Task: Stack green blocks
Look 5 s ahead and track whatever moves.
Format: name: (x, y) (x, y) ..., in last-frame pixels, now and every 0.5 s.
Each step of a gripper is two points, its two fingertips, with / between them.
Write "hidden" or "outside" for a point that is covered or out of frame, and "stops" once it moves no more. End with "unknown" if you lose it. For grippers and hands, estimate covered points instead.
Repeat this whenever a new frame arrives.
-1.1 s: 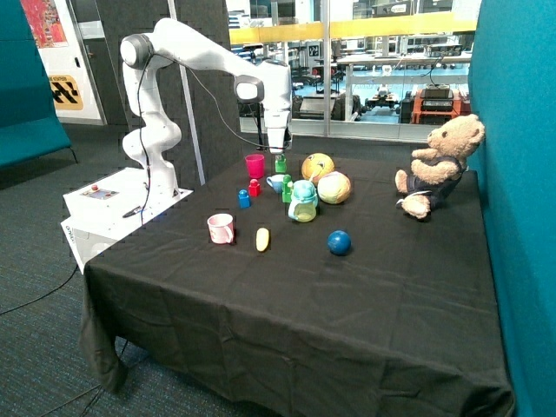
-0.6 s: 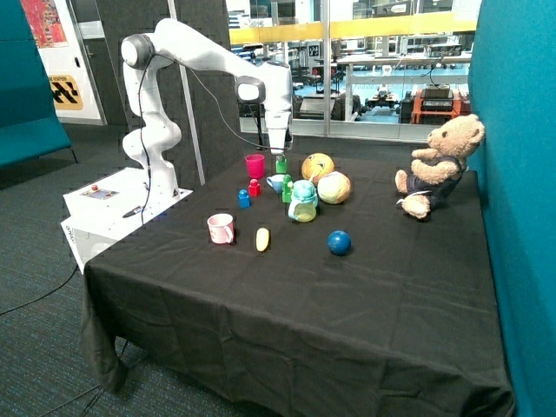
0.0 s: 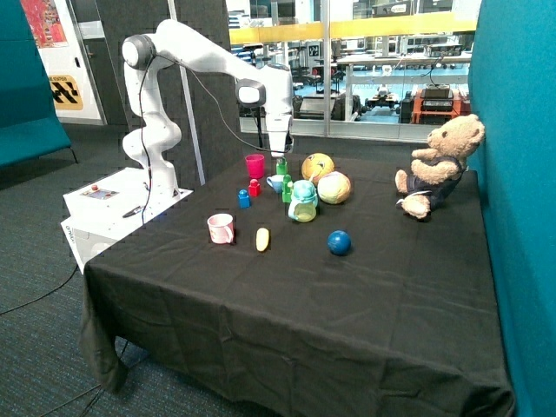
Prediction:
gripper: (281, 163)/(281, 160) (284, 164)/(284, 162) (286, 165)/(286, 162) (286, 167)/(286, 164) (286, 169)/(286, 166) (287, 169)/(287, 167) (286, 170)/(286, 168) (284, 171)/(284, 168) stops

